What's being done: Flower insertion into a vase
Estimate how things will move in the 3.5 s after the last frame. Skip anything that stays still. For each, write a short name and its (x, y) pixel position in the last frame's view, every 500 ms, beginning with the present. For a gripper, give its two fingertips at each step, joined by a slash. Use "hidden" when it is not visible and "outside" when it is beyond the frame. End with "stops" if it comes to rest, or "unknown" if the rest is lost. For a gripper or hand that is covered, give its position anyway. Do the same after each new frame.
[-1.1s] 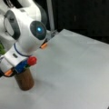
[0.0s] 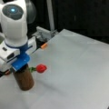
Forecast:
gripper: (13, 69)/(26, 60) (12, 65)/(25, 57) (12, 65)/(25, 57) (13, 65)/(26, 57) (20, 62)/(32, 53) (26, 57)/(38, 49) (32, 54)/(44, 46) (36, 54)/(47, 46)

